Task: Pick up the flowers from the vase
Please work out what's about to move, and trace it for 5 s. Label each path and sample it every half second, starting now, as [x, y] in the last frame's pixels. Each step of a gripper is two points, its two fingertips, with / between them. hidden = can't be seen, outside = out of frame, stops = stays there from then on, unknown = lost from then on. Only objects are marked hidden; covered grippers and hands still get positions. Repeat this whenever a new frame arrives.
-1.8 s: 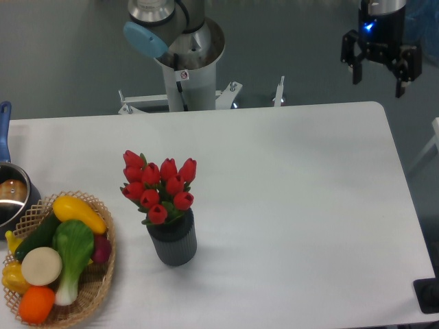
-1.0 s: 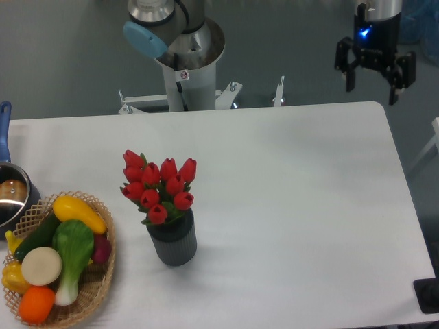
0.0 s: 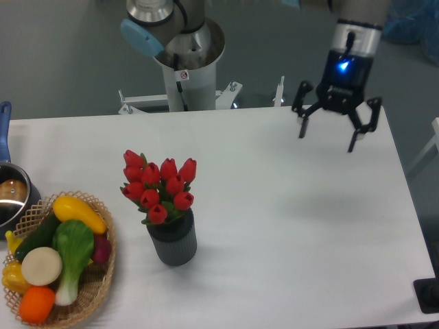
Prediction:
gripper: [348, 149]/[303, 137] [308, 189]/[266, 170] [275, 202]/[237, 178] [246, 203]/[213, 178] [219, 206]/[188, 178] [205, 206]/[176, 177] [192, 209]/[165, 178] [178, 214]/[154, 183] [175, 214]/[152, 183] [176, 218]/[152, 185] [174, 220]/[151, 187]

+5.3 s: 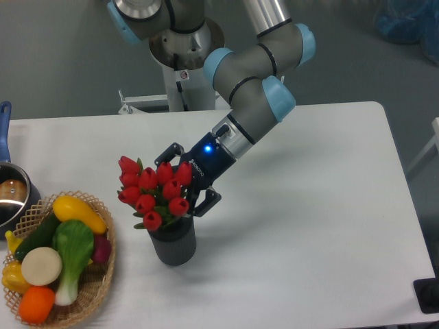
red tulip bouquet: [156, 198] [152, 199] [151, 198] [154, 194] [157, 187] [159, 176] [160, 164] [161, 149] [179, 137] [244, 130] [330, 121]
gripper: [170, 219]/[150, 190] [164, 216]/[154, 201] [165, 214]/[156, 202] [165, 211]/[157, 200] [165, 203]/[156, 192] [169, 196]/[159, 184] [171, 184]/[159, 172] [170, 169]/[157, 157] [176, 157]/[163, 145] [245, 153]/[229, 144] [343, 136]/[325, 132]

